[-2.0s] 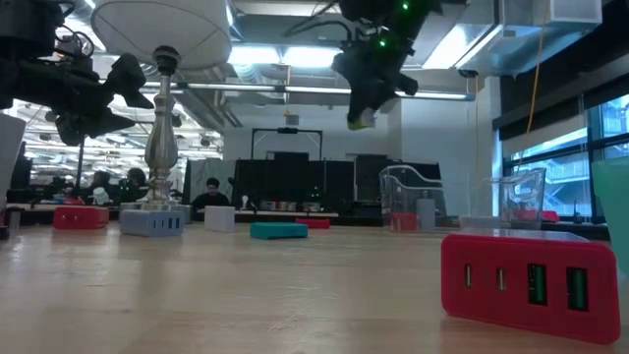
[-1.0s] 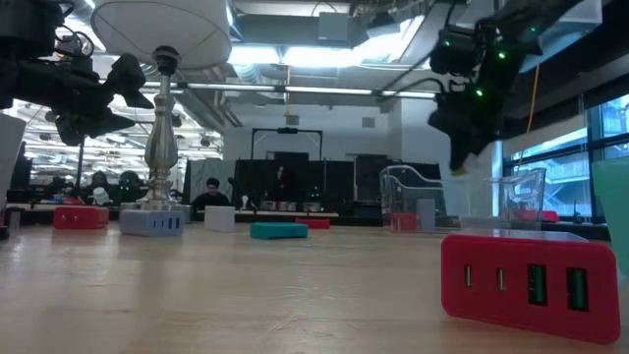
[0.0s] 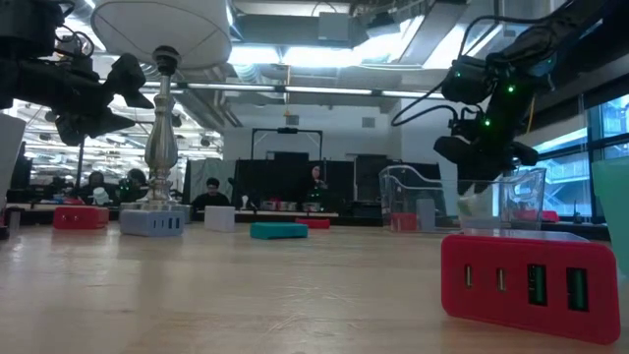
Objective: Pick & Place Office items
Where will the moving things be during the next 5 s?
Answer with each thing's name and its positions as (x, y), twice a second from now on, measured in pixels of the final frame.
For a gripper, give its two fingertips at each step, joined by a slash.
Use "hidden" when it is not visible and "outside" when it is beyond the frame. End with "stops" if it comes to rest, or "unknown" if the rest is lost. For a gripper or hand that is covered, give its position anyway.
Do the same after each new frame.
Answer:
robot's right gripper: (459, 194)/(474, 193) (448, 189)/(463, 192) (392, 110)/(397, 117) (373, 62)/(371, 76) (354, 98)/(358, 120) (343, 89)/(358, 114) (311, 79)/(335, 106) (249, 87)/(275, 113) (264, 107)/(292, 131) (327, 140)/(372, 148) (372, 136)/(450, 134)

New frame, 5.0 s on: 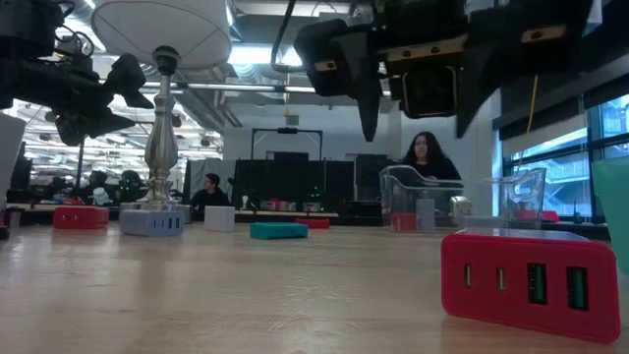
red USB charger block: (529, 286) (529, 286) (529, 286) (518, 284) (506, 283) (493, 267) (471, 198) (448, 129) (447, 110) (433, 144) (413, 185)
robot's right gripper: (372, 136)/(450, 134) (386, 133)/(541, 113) (393, 197)/(600, 180) (406, 247)/(621, 253) (388, 276)/(596, 301) (408, 278)/(543, 295) (394, 263)/(490, 271) (397, 139)/(442, 140) (435, 116)/(465, 116) (422, 147)/(445, 148) (401, 186)/(424, 187)

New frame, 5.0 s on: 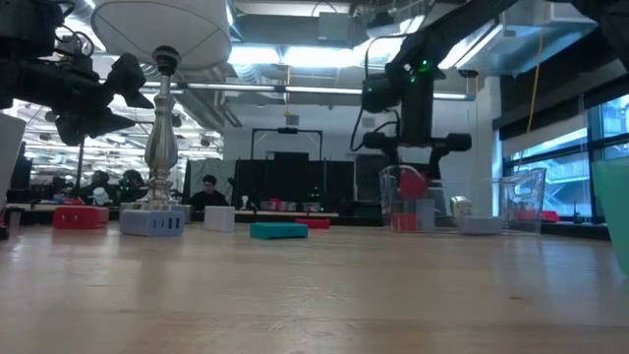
red USB charger block: (413, 185) (411, 194) (409, 204) stops
robot's right gripper: (401, 186)/(424, 187) (394, 194)/(420, 195) (391, 189)/(428, 191) (372, 147)/(412, 153) (320, 122)/(360, 137) (298, 137)/(343, 154) (285, 132)/(327, 151) (302, 79)/(334, 95) (316, 72)/(335, 75) (291, 39)/(307, 60) outside/(341, 12)

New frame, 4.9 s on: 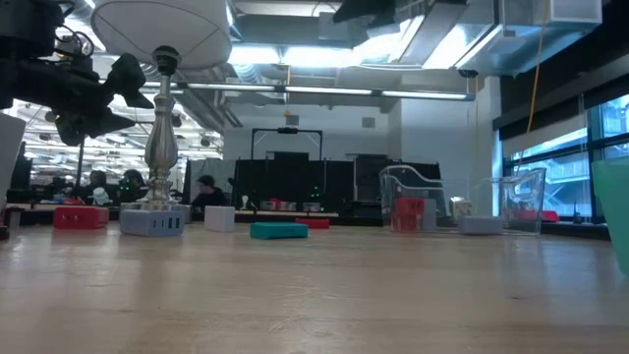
red USB charger block: (81, 217) (81, 217) (81, 217) (81, 217) (81, 217) (81, 217) (81, 217) (81, 217) (84, 217) (92, 217) (137, 197)
robot's left gripper: (136, 122)/(153, 106) (136, 122)/(153, 106) (134, 123)/(151, 104) (173, 47)/(171, 16) (224, 74)/(231, 43) (209, 117)/(234, 103) (90, 154)/(131, 165) (55, 172)/(107, 191) (42, 218)/(100, 230) (65, 215)/(115, 224) (87, 222)/(123, 225)
robot's right gripper: outside/(332, 22) outside/(388, 11) (435, 12)/(448, 47) (444, 14)/(454, 51) (444, 13)/(454, 51) (446, 19)/(455, 54) (446, 20)/(455, 54) (450, 11)/(453, 50) stops

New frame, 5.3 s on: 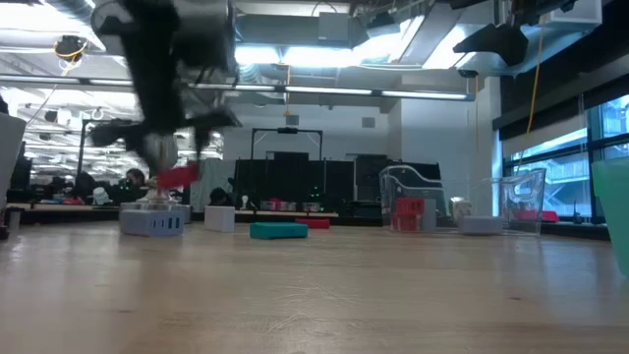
small white charger plug: (461, 208) (461, 208) (461, 208) (461, 208) (461, 208) (461, 208) (461, 208) (461, 208) (461, 208) (449, 209) (438, 210)
red USB charger block: (178, 176) (322, 77) (393, 37) (407, 11) (408, 2) (404, 3) (397, 1) hidden (453, 125) (447, 166) (441, 207)
robot's left gripper: (164, 186)/(194, 181) (317, 89)/(330, 65) (390, 47)/(404, 18) (414, 17)/outside (416, 9)/outside (414, 8)/outside (413, 4)/outside (391, 63)/(399, 24) (367, 101)/(383, 70) (382, 79)/(396, 44) (389, 74)/(401, 35)
robot's right gripper: (450, 9)/(453, 49) outside/(450, 43) outside/(450, 24) outside outside outside/(391, 0) outside outside/(428, 5) (453, 124)/(457, 127) (453, 182)/(460, 182) (443, 186)/(454, 187)

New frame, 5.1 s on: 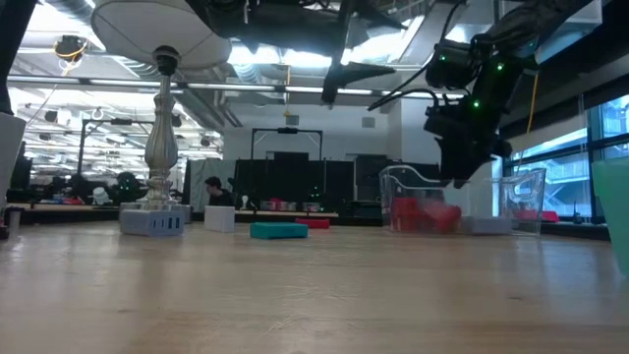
blue-grey USB charger block: (151, 222) (151, 222) (151, 222) (151, 222) (151, 222) (192, 195) (294, 126) (351, 63) (357, 69) (362, 72) (367, 73)
robot's left gripper: (392, 69)/(403, 29) (393, 52)/outside (242, 123)/(210, 79) (165, 186)/(117, 182) (170, 219)/(129, 221) (163, 224)/(137, 227) (289, 136)/(286, 139) (344, 71)/(357, 71) (353, 78)/(367, 77) (357, 80)/(370, 77) (360, 78)/(372, 77)
robot's right gripper: (442, 186)/(454, 187) (434, 147)/(451, 159) (439, 105)/(452, 124) (437, 104)/(452, 125) (437, 104)/(453, 126) (437, 104)/(453, 126) (431, 96)/(448, 121) (399, 25)/(406, 61) (373, 45)/(382, 81) (358, 46)/(367, 83) (355, 61)/(363, 88)

